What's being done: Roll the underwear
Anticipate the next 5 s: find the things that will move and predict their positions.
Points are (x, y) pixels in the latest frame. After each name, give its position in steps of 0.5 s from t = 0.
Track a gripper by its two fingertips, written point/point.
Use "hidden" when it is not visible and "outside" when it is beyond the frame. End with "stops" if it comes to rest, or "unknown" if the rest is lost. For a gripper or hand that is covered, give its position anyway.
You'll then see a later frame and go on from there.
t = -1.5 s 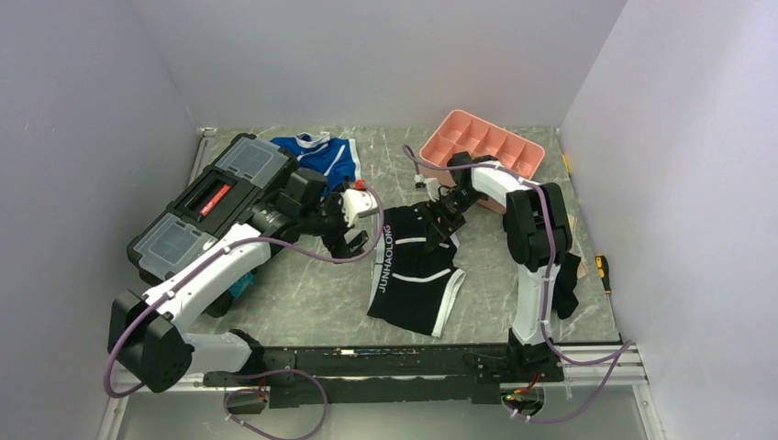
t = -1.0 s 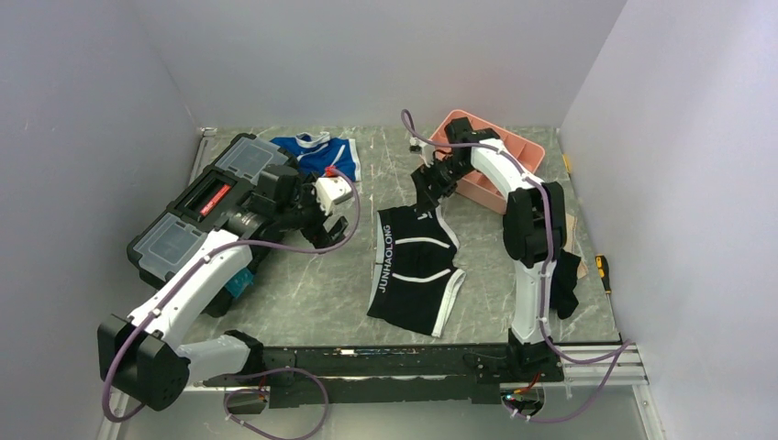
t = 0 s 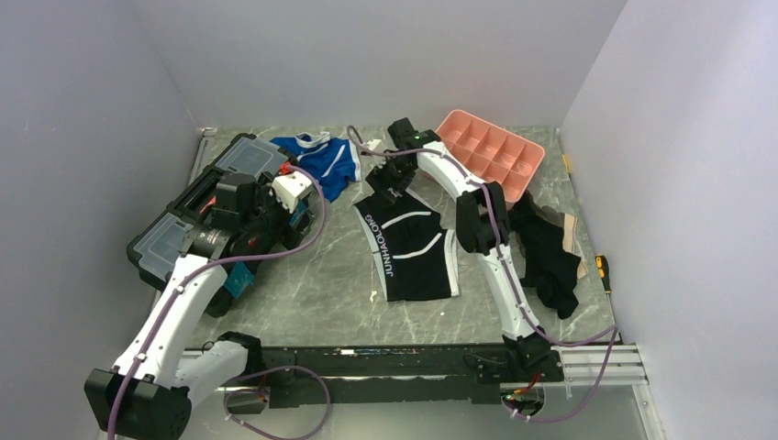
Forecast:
robot's left gripper: (283, 203)/(310, 228) (280, 203)/(308, 227) (278, 201)/(306, 224) (269, 194)/(299, 216) (266, 192)/(297, 214) (268, 190)/(298, 215) (288, 205)/(311, 232) (309, 215)/(327, 247) (336, 235)/(346, 270) stops
robot's right gripper: (381, 208)/(394, 191) (383, 205)/(396, 181) (389, 280)/(395, 256) (388, 309)/(389, 284) (382, 323)/(379, 297) (388, 306)/(386, 279) (394, 233)/(404, 220) (393, 228)/(404, 220) (398, 225)/(412, 217) (393, 204)/(404, 197) (388, 201)/(400, 196)

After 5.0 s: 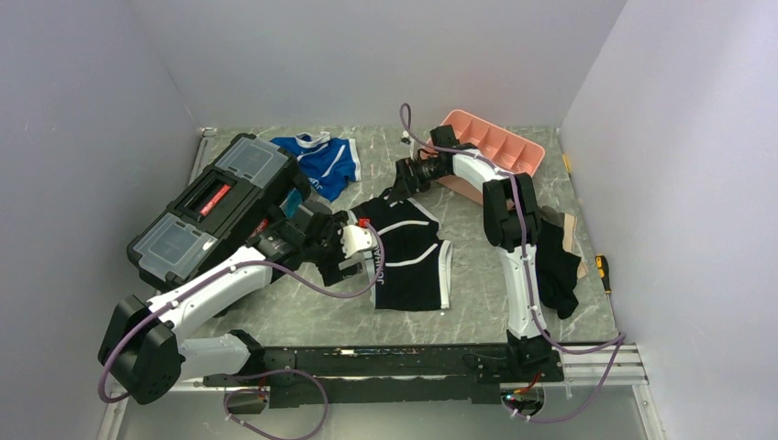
robot's left gripper: (341, 238)/(350, 272) (340, 236)/(349, 270) (341, 235)/(351, 269) (374, 268)/(371, 302) (384, 291)/(380, 312) (386, 300)/(386, 300) (382, 280)/(382, 280) (382, 278)/(382, 278) (383, 281)/(383, 281) (382, 281)/(382, 281) (375, 298)/(375, 298)
robot's right gripper: (389, 201)/(400, 196) (393, 200)/(409, 192) (398, 195)/(413, 184) (430, 222)/(447, 205) (450, 236)/(469, 222) (455, 251)/(470, 233) (454, 271)/(463, 248) (442, 308)/(444, 282) (433, 310)/(433, 284) (436, 303)/(436, 296) (433, 304)/(433, 304)

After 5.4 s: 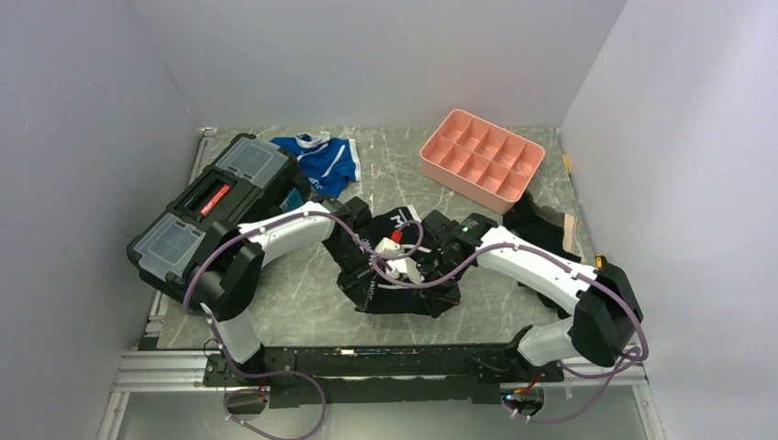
black underwear with white trim: (402, 264) (400, 256) (398, 248) (396, 241) stops
robot's left gripper: (366, 310)/(366, 310) (367, 248)/(367, 248) (360, 227)/(360, 227) (359, 216)/(359, 216) (362, 216)/(362, 216) (358, 215)/(358, 215) (351, 211)/(358, 217) (339, 210)/(356, 226) (352, 231)/(362, 252) (367, 253)/(374, 269) (367, 256)/(374, 273)
robot's right gripper: (433, 314)/(433, 314) (432, 252)/(432, 252) (428, 221)/(428, 221) (422, 213)/(422, 212) (422, 211)/(423, 209) (420, 211)/(420, 208) (420, 210)/(422, 200) (441, 192)/(450, 177) (421, 233)/(428, 220) (424, 260)/(429, 253) (429, 259)/(434, 252)

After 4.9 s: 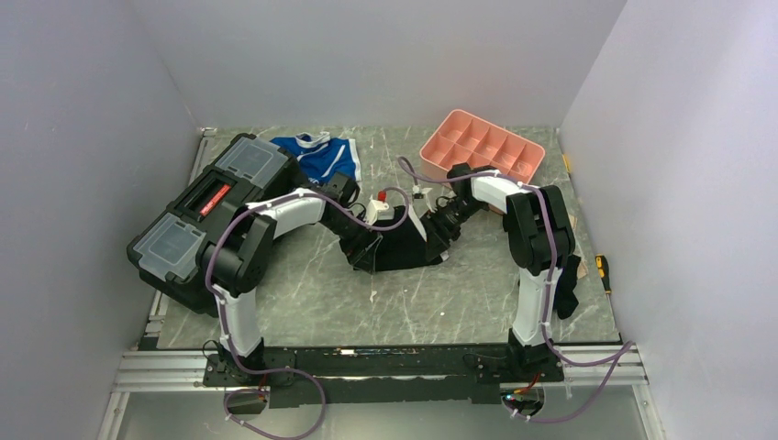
robot's left gripper: (367, 255)/(374, 273) (366, 259)/(372, 278) (364, 268)/(368, 290) (362, 279)/(366, 297) (360, 283)/(360, 302) (365, 264)/(370, 283) (363, 269)/(367, 288) (361, 270)/(366, 291) (340, 236)/(349, 263) (285, 221)/(307, 250) (269, 213)/(296, 238)
robot's right gripper: (428, 258)/(433, 252) (429, 257)/(432, 250) (427, 268)/(429, 264) (430, 272)/(434, 268) (431, 270)/(434, 266) (426, 258)/(429, 254) (428, 266)/(432, 264) (430, 257)/(435, 251) (408, 257)/(412, 248) (361, 269)/(365, 256) (363, 287)/(365, 272)

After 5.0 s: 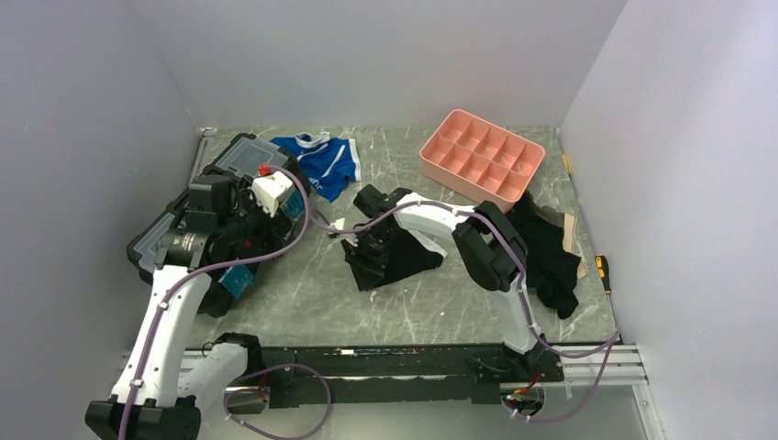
black underwear with white trim: (393, 253) (405, 269) (413, 277) (413, 275) (409, 275) (398, 280) (394, 282) (394, 282) (400, 281) (410, 272) (417, 266)
robot's left gripper: (269, 211)/(296, 236) (269, 203)/(296, 228) (267, 204)/(295, 227) (250, 201)/(282, 219) (236, 194)/(271, 208) (227, 188)/(264, 202) (230, 193)/(266, 207) (239, 197)/(273, 211) (240, 199)/(273, 213) (243, 203)/(275, 218) (256, 203)/(285, 221)
robot's right gripper: (365, 290)/(367, 276) (423, 321)/(421, 303) (423, 296)/(423, 276) (385, 268)/(390, 252) (373, 274)/(378, 259) (360, 307)/(358, 289) (393, 307)/(391, 286) (422, 313)/(422, 295) (432, 303)/(434, 286) (444, 271)/(446, 252) (444, 255)/(451, 231)

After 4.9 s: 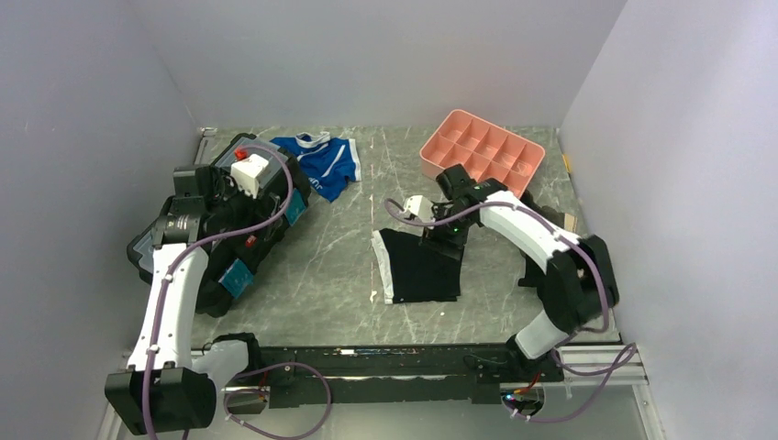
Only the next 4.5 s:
robot's left gripper: (252, 202)/(282, 220) (260, 195)/(290, 216) (305, 203)/(326, 225) (330, 198)/(349, 225) (331, 237)/(344, 268) (321, 235)/(336, 267) (319, 233)/(335, 264) (318, 231)/(334, 263) (316, 234)/(332, 266) (326, 252)/(338, 285)
robot's right gripper: (443, 259)/(448, 237) (452, 231)/(474, 199) (451, 240)/(475, 209) (452, 267)/(469, 235) (450, 296)/(458, 268) (449, 302)/(453, 282) (450, 304)/(452, 289) (451, 303)/(453, 292) (451, 295)/(452, 293) (446, 298)/(447, 296)

